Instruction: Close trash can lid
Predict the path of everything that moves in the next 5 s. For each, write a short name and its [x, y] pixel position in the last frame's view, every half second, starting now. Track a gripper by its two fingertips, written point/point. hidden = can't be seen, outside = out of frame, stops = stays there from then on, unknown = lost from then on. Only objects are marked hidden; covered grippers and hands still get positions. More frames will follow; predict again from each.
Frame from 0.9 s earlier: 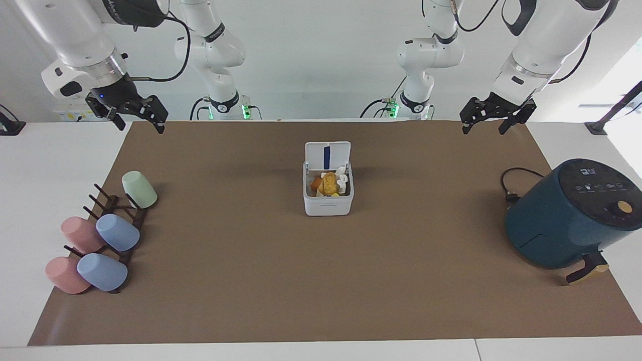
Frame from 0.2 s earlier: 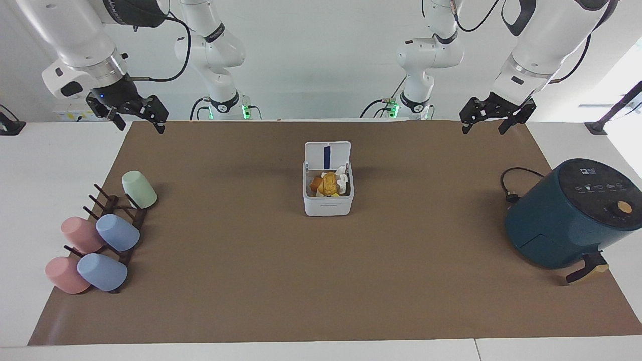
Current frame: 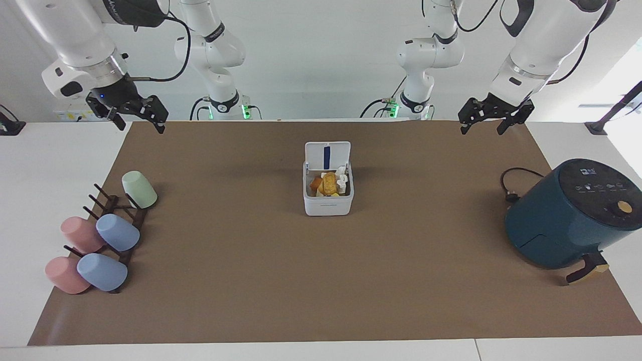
white trash can lid: [327, 155] [327, 155] [327, 155] [327, 155] [328, 160] [328, 169] [328, 176] stops
robot's left gripper: [466, 132]/[500, 132] [405, 131]/[420, 131] [348, 122]/[348, 122] [330, 139]/[331, 139] [336, 154]/[336, 154] [334, 172]/[334, 172] [337, 183]/[337, 183] [335, 193]/[335, 193] [334, 198]/[335, 198] [334, 199]/[335, 199] [338, 194]/[338, 194]

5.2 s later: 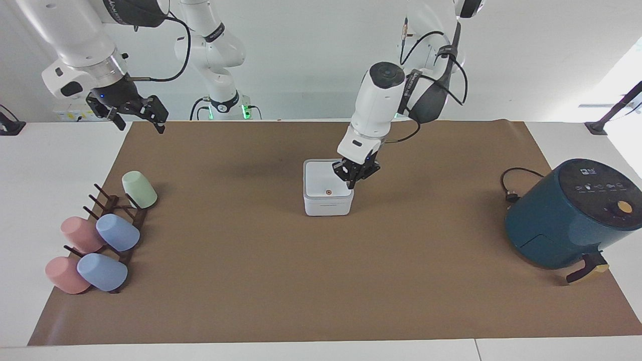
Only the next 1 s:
robot's left gripper: [350, 188]/[350, 188] [415, 165]/[428, 164] [467, 143]/[499, 142]

